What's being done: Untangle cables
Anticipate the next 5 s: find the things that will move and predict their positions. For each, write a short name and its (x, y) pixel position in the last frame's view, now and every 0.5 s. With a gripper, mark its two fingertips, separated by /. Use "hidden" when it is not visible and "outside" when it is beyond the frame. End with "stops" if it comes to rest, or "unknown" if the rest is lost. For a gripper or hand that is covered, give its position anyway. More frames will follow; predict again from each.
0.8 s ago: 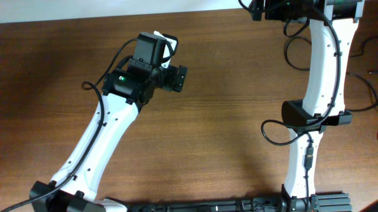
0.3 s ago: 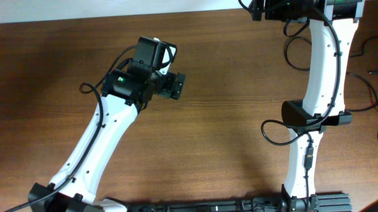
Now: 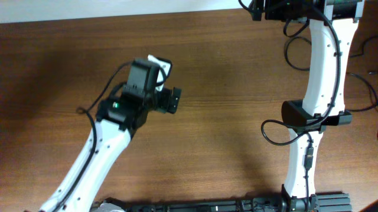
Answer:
robot's left gripper: (146, 86)/(176, 94) (135, 105)/(166, 112) (111, 114)/(143, 115) (99, 127)/(129, 123) (98, 127)/(129, 123) (100, 126)/(131, 124) stops

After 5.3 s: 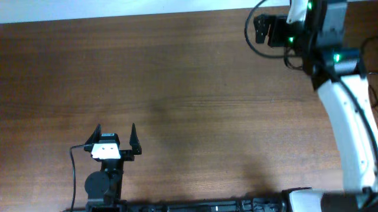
robot's right gripper: (255, 21)/(287, 20) (266, 60)/(299, 57) (274, 88)/(308, 84) (269, 106)/(300, 104) (268, 115)/(298, 114) stops

